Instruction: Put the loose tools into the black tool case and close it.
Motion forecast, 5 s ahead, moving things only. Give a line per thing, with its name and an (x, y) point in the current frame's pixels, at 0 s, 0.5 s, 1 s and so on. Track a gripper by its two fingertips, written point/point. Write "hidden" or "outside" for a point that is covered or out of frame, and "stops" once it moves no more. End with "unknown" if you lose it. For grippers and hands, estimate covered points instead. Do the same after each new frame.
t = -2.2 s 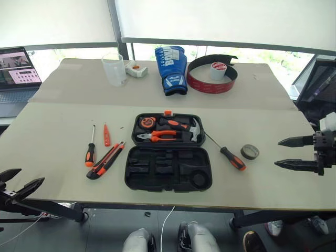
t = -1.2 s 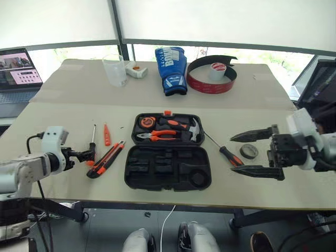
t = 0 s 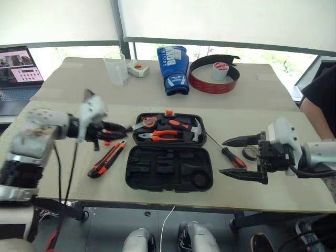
black and orange screwdriver: (122, 131) (158, 150) (160, 149) stops
black and orange screwdriver: (227, 153) (227, 153) (227, 153) (227, 153) (227, 153) (227, 153) (227, 153) (227, 152) (227, 151) (205, 149) (179, 149)
left gripper: (126, 129)/(127, 135) (154, 148)/(148, 155) (157, 146)/(154, 153) (159, 141)/(156, 147) (159, 137)/(156, 143) (160, 137)/(157, 142) (162, 135)/(159, 143) (160, 125)/(157, 146) (162, 141)/(157, 165) (145, 145)/(143, 170) (131, 146)/(131, 169)
right gripper: (222, 144)/(218, 171) (226, 144)/(220, 171) (227, 144)/(220, 171) (227, 144)/(220, 171) (227, 145)/(220, 172) (227, 146)/(220, 172) (237, 148)/(227, 170) (249, 154)/(233, 167) (243, 159)/(230, 165) (222, 152)/(216, 159) (198, 146)/(197, 156)

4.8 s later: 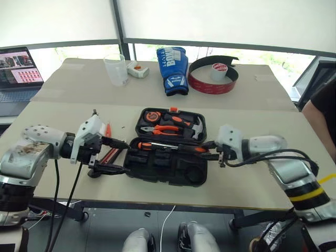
black and orange screwdriver: (182, 148) (174, 150) (174, 151) (173, 151) (174, 152) (173, 154) (173, 154) (175, 154) stops
left gripper: (131, 147)/(130, 171) (131, 144)/(132, 167) (133, 142)/(135, 165) (133, 140)/(136, 163) (132, 139)/(136, 162) (132, 139)/(136, 161) (123, 142)/(129, 163) (84, 159)/(98, 173) (56, 164)/(77, 171) (103, 138)/(108, 142) (109, 131)/(109, 137)
right gripper: (202, 145)/(200, 155) (193, 146)/(192, 156) (185, 139)/(182, 159) (186, 148)/(185, 157) (182, 150)/(182, 156) (176, 150)/(175, 155) (172, 148)/(172, 155) (179, 138)/(177, 157) (185, 131)/(182, 158) (186, 136)/(180, 163) (191, 141)/(184, 168)

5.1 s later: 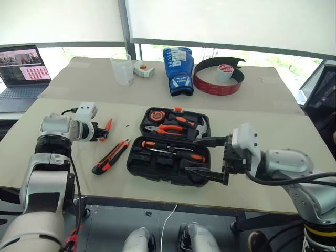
orange voltage tester pen: (106, 130) (142, 144) (155, 154) (156, 154) (153, 154) stops
left gripper: (108, 131)/(107, 137) (133, 143)/(130, 149) (145, 150)/(143, 156) (147, 146)/(142, 158) (146, 144)/(141, 158) (155, 149)/(153, 151) (153, 151)/(150, 153) (150, 151)/(148, 154) (153, 148)/(150, 151) (142, 150)/(142, 155) (91, 152)/(105, 169)
right gripper: (193, 142)/(185, 169) (200, 152)/(192, 180) (202, 153)/(193, 179) (203, 151)/(193, 176) (204, 151)/(193, 176) (204, 151)/(193, 176) (203, 152)/(193, 177) (203, 153)/(193, 178) (203, 153)/(192, 177) (200, 148)/(190, 173) (191, 134)/(188, 159)

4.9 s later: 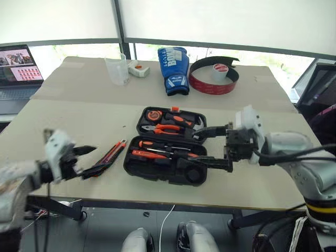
orange and black utility knife: (110, 157) (110, 157) (123, 153) (135, 149) (149, 159) (153, 163) (157, 167) stops
left gripper: (97, 148)/(109, 165) (68, 168)/(87, 182) (92, 159)/(102, 172) (115, 150)/(117, 163) (139, 152)/(134, 167) (147, 151)/(140, 170) (153, 149)/(144, 170) (144, 157)/(142, 160) (148, 162)/(146, 166) (152, 159)/(149, 165) (164, 134)/(159, 155)
right gripper: (192, 134)/(187, 159) (188, 133)/(188, 160) (193, 141)/(191, 168) (198, 148)/(194, 177) (203, 155)/(197, 183) (205, 152)/(197, 179) (206, 150)/(196, 176) (208, 149)/(197, 175) (210, 152)/(199, 178) (217, 152)/(206, 175) (251, 152)/(236, 166)

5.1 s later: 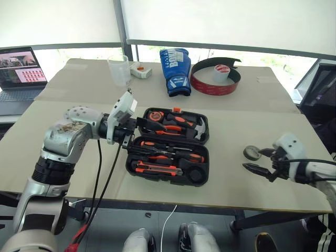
black tool case: (171, 147) (171, 147) (171, 147) (171, 147) (171, 147) (173, 148) (174, 153) (174, 161) stops
black and orange screwdriver: (165, 146) (165, 146) (165, 146) (165, 146) (165, 146) (167, 147) (168, 152) (167, 161) stops
black and orange screwdriver: (179, 154) (179, 154) (179, 154) (179, 154) (179, 154) (181, 155) (183, 160) (183, 168) stops
orange voltage tester pen: (154, 154) (154, 154) (154, 154) (154, 154) (154, 154) (155, 156) (156, 162) (155, 172) stops
orange and black utility knife: (157, 169) (157, 169) (157, 169) (157, 169) (157, 169) (159, 169) (162, 176) (162, 187) stops
black electrical tape roll: (253, 153) (248, 152) (225, 153) (201, 171) (198, 175) (200, 175) (203, 180) (206, 189) (205, 189) stops
left gripper: (166, 129)/(161, 153) (163, 136)/(158, 162) (158, 150)/(151, 178) (155, 150)/(150, 177) (144, 144)/(145, 166) (133, 147)/(133, 155) (133, 157)/(132, 161) (127, 164)/(127, 170) (130, 146)/(131, 152) (144, 132)/(143, 136) (141, 130)/(140, 134)
right gripper: (258, 152)/(242, 164) (244, 152)/(235, 160) (219, 153)/(216, 158) (199, 168)/(194, 176) (207, 152)/(202, 169) (215, 154)/(213, 161) (216, 162)/(216, 166) (223, 169)/(221, 175) (222, 150)/(219, 157) (209, 134)/(207, 138) (209, 132)/(209, 135)

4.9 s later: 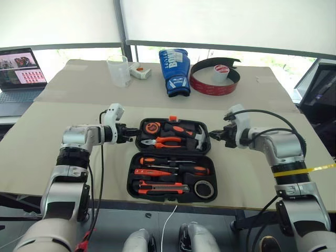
black tool case: (173, 161) (171, 161) (171, 161) (171, 157) (173, 143) (174, 135) (171, 154) (180, 158) (177, 152) (182, 153) (182, 153)
black and orange screwdriver: (166, 161) (164, 162) (164, 162) (164, 160) (165, 151) (166, 143) hidden hidden hidden hidden hidden
black and orange screwdriver: (182, 168) (180, 169) (180, 169) (180, 166) (180, 156) (180, 150) hidden hidden hidden hidden hidden
orange voltage tester pen: (154, 172) (153, 173) (153, 173) (153, 170) (155, 160) (156, 154) hidden hidden hidden hidden hidden
orange and black utility knife: (162, 186) (160, 188) (160, 188) (160, 184) (162, 172) (163, 166) (160, 169) hidden hidden hidden hidden
black electrical tape roll: (204, 190) (203, 190) (203, 190) (203, 186) (204, 170) (203, 165) (200, 169) hidden hidden hidden hidden
left gripper: (142, 130)/(140, 134) (140, 130)/(139, 134) (140, 130)/(139, 134) (140, 129)/(138, 132) (137, 121)/(136, 125) (134, 116)/(134, 120) (106, 135)/(118, 144) (124, 127)/(124, 129) (147, 131)/(147, 133) (147, 124)/(146, 126) (174, 145)/(173, 148)
right gripper: (209, 132)/(209, 135) (208, 132)/(208, 135) (205, 136)/(203, 140) (208, 132)/(207, 136) (210, 122)/(211, 127) (214, 118)/(213, 122) (226, 145)/(217, 156) (218, 198)/(217, 201) (207, 167)/(206, 170) (219, 164)/(218, 166) (211, 166)/(211, 168)

